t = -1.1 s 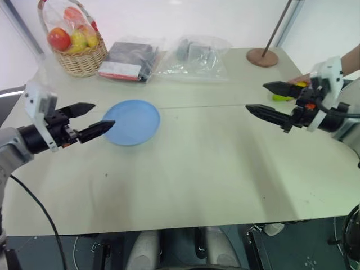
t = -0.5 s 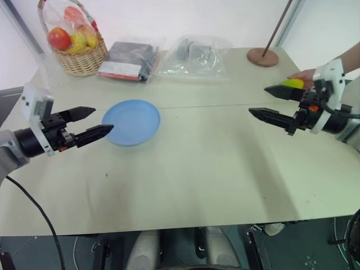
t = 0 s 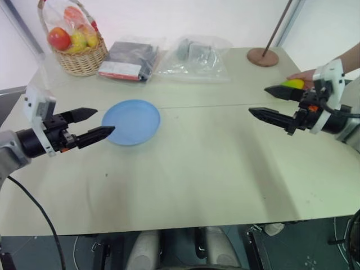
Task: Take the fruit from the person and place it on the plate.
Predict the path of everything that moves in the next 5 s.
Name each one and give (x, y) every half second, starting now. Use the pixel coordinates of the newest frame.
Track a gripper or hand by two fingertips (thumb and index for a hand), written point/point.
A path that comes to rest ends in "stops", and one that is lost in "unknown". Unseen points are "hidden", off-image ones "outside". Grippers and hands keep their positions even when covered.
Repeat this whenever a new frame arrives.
green and yellow mango: (289, 88) (235, 49) (211, 50) (209, 58) (210, 58) (210, 56) (202, 58) (174, 76) (146, 94) (139, 111) (132, 124)
left gripper: (98, 111)/(115, 128) (98, 111)/(115, 128) (99, 109)/(116, 126) (105, 106)/(122, 122) (109, 103)/(126, 119) (110, 102)/(127, 118) (108, 101)/(127, 118) (99, 102)/(118, 118) (89, 103)/(110, 119) (86, 103)/(108, 119) (85, 103)/(107, 120)
right gripper: (264, 89)/(249, 109) (263, 89)/(248, 110) (257, 81)/(242, 99) (236, 68)/(221, 77) (219, 62)/(206, 67) (210, 61)/(198, 65) (198, 64)/(188, 68) (170, 83)/(161, 87) (141, 101)/(135, 105) (138, 107)/(128, 114) (136, 108)/(123, 117)
human hand: (298, 88)/(287, 78) (231, 33)/(225, 39) (201, 31)/(196, 42) (199, 38)/(193, 48) (200, 40)/(194, 48) (199, 39)/(193, 47) (209, 42)/(203, 49) (264, 64)/(257, 68) (318, 86)/(312, 87) (308, 87)/(301, 88) (298, 89)/(291, 92)

